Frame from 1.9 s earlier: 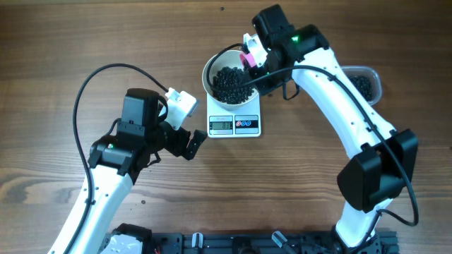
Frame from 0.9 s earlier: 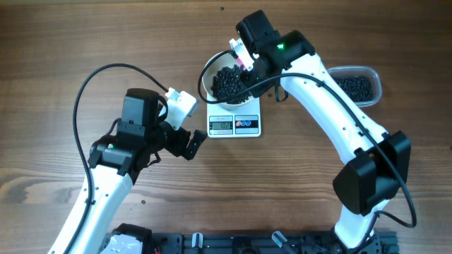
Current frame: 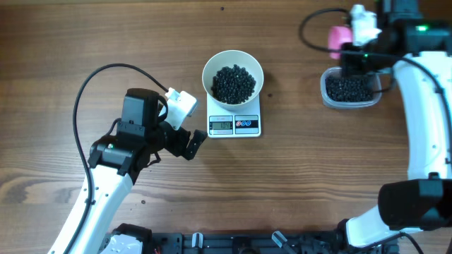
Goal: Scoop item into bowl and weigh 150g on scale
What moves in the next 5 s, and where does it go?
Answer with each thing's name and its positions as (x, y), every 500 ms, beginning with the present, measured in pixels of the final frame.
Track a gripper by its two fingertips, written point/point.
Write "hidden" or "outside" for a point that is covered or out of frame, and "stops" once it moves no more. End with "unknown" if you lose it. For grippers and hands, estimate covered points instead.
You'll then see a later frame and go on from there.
pink scoop with blue handle: (340, 44) (376, 61) (371, 75) (364, 80) (357, 84) (349, 86) (345, 86) (353, 85) (354, 78) (329, 71) (287, 64)
robot's right gripper: (345, 67)/(346, 67) (375, 92)/(377, 92) (373, 98)/(374, 98) (367, 102)/(368, 102) (356, 105)/(357, 105) (343, 106)/(344, 106) (342, 108)/(343, 108) (357, 104)/(357, 104) (365, 99)/(366, 99) (346, 89)/(346, 90) (298, 85)/(298, 85)

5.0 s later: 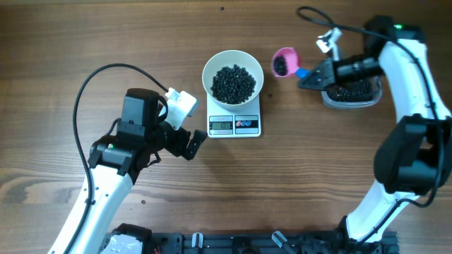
pink scoop with blue handle: (287, 64) (253, 71) (240, 74) (244, 64) (243, 55) (244, 54) (283, 48) (353, 46) (370, 66) (359, 84) (359, 84)
robot's right gripper: (298, 85)/(298, 85) (261, 90)/(262, 90) (253, 94)/(253, 94) (257, 84)/(257, 84) (257, 78)/(258, 77) (257, 77)/(258, 76) (291, 62)/(292, 61) (360, 70)/(361, 70) (366, 90)/(367, 90) (356, 106)/(356, 106) (358, 102)/(359, 102)

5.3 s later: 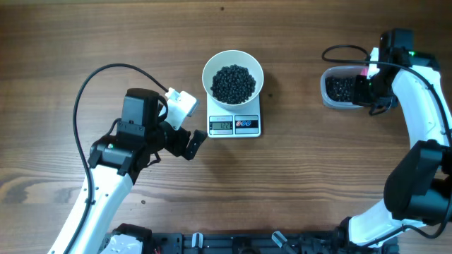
pink scoop with blue handle: (363, 82) (358, 84) (352, 86) (346, 89) (346, 89) (354, 87) (358, 86) (348, 80) (313, 70) (260, 63) (246, 69)
robot's right gripper: (363, 102)/(364, 102) (359, 105)/(360, 105) (346, 109)/(347, 110) (339, 111)/(340, 111) (340, 112)/(341, 112) (351, 111)/(352, 111) (361, 107)/(362, 107) (354, 103)/(355, 104) (316, 87)/(316, 88) (265, 84)/(266, 84) (252, 94)/(253, 94)

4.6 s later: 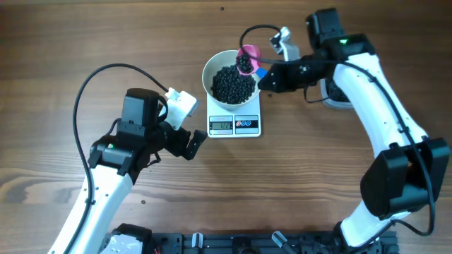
pink scoop with blue handle: (249, 61) (245, 71) (247, 63) (246, 60) (261, 45) (295, 30) (318, 43) (341, 55) (353, 68) (347, 80) (342, 87)
robot's right gripper: (260, 86)/(261, 86) (255, 93)/(255, 93) (260, 85)/(261, 85) (258, 83)/(259, 83) (268, 69)/(269, 69) (306, 58)/(306, 58) (339, 73)/(340, 73) (352, 81)/(353, 81) (351, 98)/(352, 98) (346, 107)/(347, 107) (338, 106)/(339, 106)

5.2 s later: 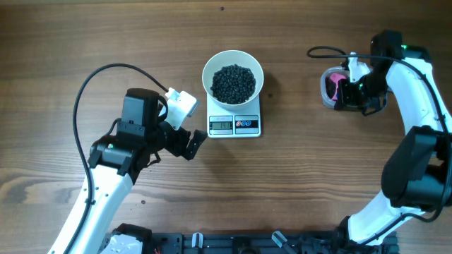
pink scoop with blue handle: (340, 87) (340, 85) (345, 79) (332, 70) (293, 63) (255, 59) (248, 68) stops
robot's right gripper: (336, 108)/(337, 108) (342, 106)/(343, 106) (370, 107)/(370, 107) (341, 95)/(342, 95) (293, 82)/(293, 82) (262, 85)/(263, 85) (258, 91)/(259, 90) (260, 89)/(261, 89) stops

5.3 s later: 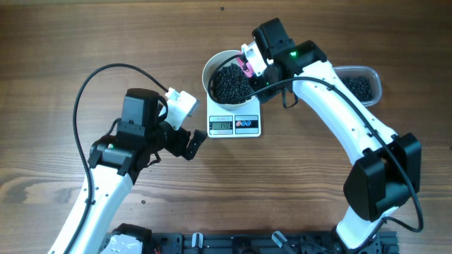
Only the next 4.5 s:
pink scoop with blue handle: (246, 66) (245, 61) (242, 61) (278, 41) (317, 57) (357, 73) (357, 75) (311, 42) (250, 52) (243, 68)
robot's right gripper: (261, 87)/(262, 86) (262, 82)/(263, 81) (256, 83)/(257, 82) (293, 61)/(293, 61) (361, 78)/(361, 78) (358, 101)/(359, 101) (366, 99)/(367, 98) (312, 69)/(313, 68) (261, 80)/(262, 79) (257, 88)/(258, 88)

